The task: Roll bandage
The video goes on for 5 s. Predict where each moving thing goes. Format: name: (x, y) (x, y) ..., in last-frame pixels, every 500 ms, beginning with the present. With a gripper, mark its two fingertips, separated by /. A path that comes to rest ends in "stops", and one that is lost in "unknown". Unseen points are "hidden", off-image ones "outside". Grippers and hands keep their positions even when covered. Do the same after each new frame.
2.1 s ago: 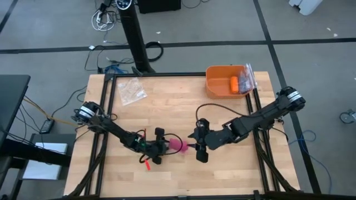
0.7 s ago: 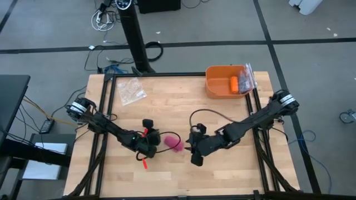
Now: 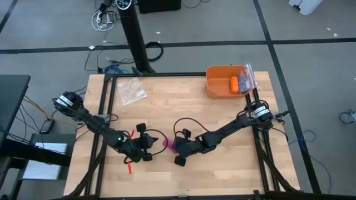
clear plastic bag: (132, 91) (132, 91) (132, 91) (132, 91) (132, 91) (132, 91) (134, 93) (139, 97) (145, 101) (148, 102) (153, 104)
robot's left gripper: (158, 138)/(158, 139) (164, 142)/(164, 142) (167, 145)/(167, 145) (167, 148)/(167, 148) (164, 145)/(164, 145) (134, 108)/(135, 109) (137, 100)/(139, 104) (137, 103)/(139, 106) (141, 89)/(142, 90) (130, 91)/(130, 92) (141, 112)/(141, 112)
robot's right gripper: (172, 147)/(172, 146) (172, 150)/(172, 150) (173, 153)/(173, 152) (173, 152)/(173, 150) (175, 152)/(175, 149) (180, 149)/(180, 145) (184, 148)/(184, 143) (186, 143)/(186, 139) (188, 142)/(187, 138) (189, 140)/(188, 137) (195, 140)/(195, 139)

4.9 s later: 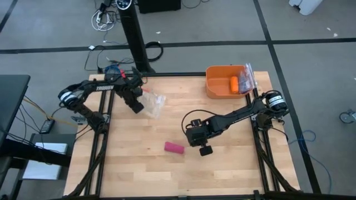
clear plastic bag: (151, 104) (164, 105) (174, 107) (173, 107) (172, 108) (175, 111) (175, 111) (174, 110) (174, 108) (178, 106) (184, 104)
robot's left gripper: (136, 109)/(136, 109) (165, 121)/(165, 121) (163, 102)/(163, 102) (162, 100)/(162, 100) (165, 94)/(165, 94) (162, 100)/(162, 101) (161, 101)/(161, 104) (161, 102)/(161, 104) (164, 98)/(163, 101) (162, 93)/(161, 97) (164, 100)/(163, 105)
robot's right gripper: (195, 141)/(195, 140) (195, 134)/(195, 134) (188, 113)/(191, 111) (185, 105)/(188, 103) (187, 104)/(187, 104) (188, 100)/(188, 100) (186, 113)/(190, 111) (182, 114)/(186, 113) (182, 104)/(182, 104) (189, 102)/(189, 102) (201, 97)/(201, 97)

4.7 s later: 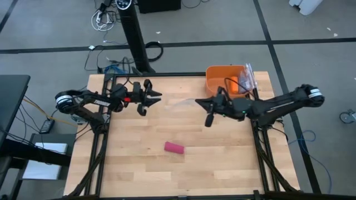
clear plastic bag: (181, 106) (186, 102) (190, 99) (191, 98) (190, 97) (188, 102) (185, 111) (182, 113) stops
robot's left gripper: (162, 95)/(161, 99) (168, 103)/(167, 109) (170, 102)/(170, 107) (178, 100)/(178, 106) (178, 97)/(178, 100) (178, 102)/(178, 102) (172, 108)/(172, 108) (171, 108)/(171, 108) stops
robot's right gripper: (195, 100)/(195, 100) (201, 95)/(201, 95) (203, 92)/(203, 92) (204, 91)/(204, 91) (204, 91)/(204, 91) (202, 100)/(203, 98) (207, 110)/(209, 106) (200, 118)/(201, 113) (188, 114)/(188, 113) (183, 111)/(183, 111) (182, 110)/(182, 110)

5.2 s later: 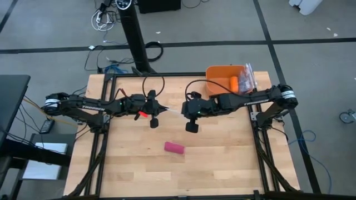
robot's right gripper: (182, 113)/(182, 113) (183, 118)/(183, 116) (183, 117)/(184, 112) (184, 113)/(185, 108) (183, 114)/(183, 110) (179, 113)/(179, 109) (180, 124)/(180, 124) (184, 119)/(184, 112) (196, 117)/(197, 109) (195, 124)/(197, 117) (195, 120)/(197, 115)

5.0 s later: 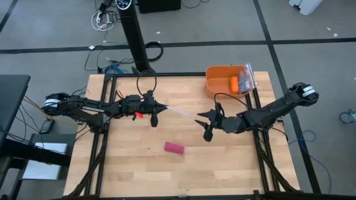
clear plastic bag: (180, 113) (180, 112) (179, 113) (183, 114) (186, 115) (188, 116) (189, 118) (189, 117) (190, 115) (188, 113) (185, 108)
robot's left gripper: (169, 107)/(169, 107) (169, 107)/(169, 107) (169, 112)/(169, 112) (177, 111)/(177, 111) (186, 112)/(186, 112) (183, 114)/(183, 114) (182, 114)/(182, 114) (183, 111)/(183, 111) (182, 109)/(182, 109) (181, 109)/(181, 109) (178, 101)/(178, 101)
robot's right gripper: (195, 120)/(197, 115) (193, 118)/(193, 116) (187, 112)/(187, 112) (185, 110)/(185, 110) (185, 112)/(185, 112) (194, 114)/(194, 114) (196, 117)/(196, 117) (194, 118)/(194, 118) (199, 121)/(200, 116) (202, 125)/(204, 116) (196, 141)/(198, 132)

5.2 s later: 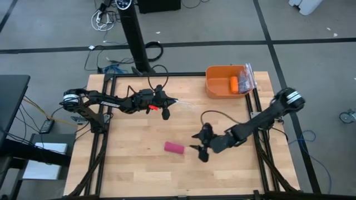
pink bandage: (174, 148) (174, 148) (174, 147) (176, 145) (187, 130) (196, 114) (196, 113) (196, 115) (195, 116) (194, 118) (194, 119)
clear plastic bag: (184, 105) (184, 106) (185, 107) (185, 107) (185, 107) (185, 108) (186, 108) (186, 109) (185, 110) stops
robot's left gripper: (178, 100)/(178, 100) (178, 101)/(178, 101) (178, 102)/(178, 102) (178, 102)/(178, 102) (177, 101)/(177, 101) (179, 105)/(179, 105) (179, 106)/(179, 106) (179, 106)/(179, 106) (179, 107)/(179, 107) (179, 110)/(179, 110) (179, 110)/(179, 110)
robot's right gripper: (190, 146)/(192, 138) (178, 152)/(182, 141) (177, 154)/(179, 143) (177, 149)/(177, 145) (195, 134)/(196, 129) (201, 117)/(203, 113) (203, 118)/(205, 113) (201, 117)/(203, 113) (201, 122)/(202, 117) (200, 123)/(200, 118) (202, 119)/(201, 114)

